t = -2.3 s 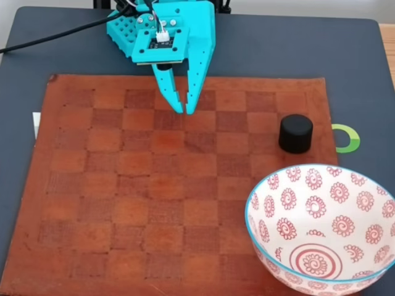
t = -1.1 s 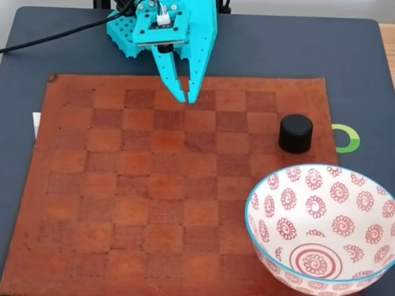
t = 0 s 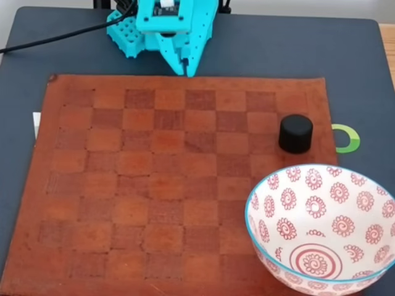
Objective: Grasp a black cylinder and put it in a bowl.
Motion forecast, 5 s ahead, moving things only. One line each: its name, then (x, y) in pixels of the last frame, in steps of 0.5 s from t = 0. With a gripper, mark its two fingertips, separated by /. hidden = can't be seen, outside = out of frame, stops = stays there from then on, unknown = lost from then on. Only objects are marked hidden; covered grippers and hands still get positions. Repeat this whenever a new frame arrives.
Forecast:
black cylinder: (296, 134) (296, 134) (296, 134) (296, 134) (296, 134) (292, 134) (297, 119) (302, 87) (308, 70) (318, 104) (331, 160)
turquoise gripper: (181, 74)/(190, 76) (220, 88)/(231, 89) (255, 100)/(288, 96) (275, 121)/(327, 112) (271, 140)/(327, 135) (270, 140)/(312, 138) (277, 125)/(315, 120) (281, 95)/(321, 88) (286, 81)/(327, 72) (296, 117)/(337, 107) (307, 174)/(350, 160)

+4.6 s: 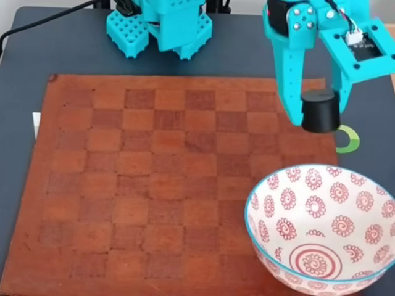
black cylinder: (320, 111) (333, 173) (318, 250) (321, 255) (324, 260) stops
turquoise gripper: (297, 125)/(339, 113) (310, 186)/(353, 171) (274, 219)/(330, 205) (287, 181)/(325, 172) (300, 142)/(319, 140) (268, 110)/(279, 111) (206, 83)/(218, 85) (181, 83)/(192, 84) (179, 99)/(189, 100) (179, 104)/(189, 105) (180, 111)/(190, 112)

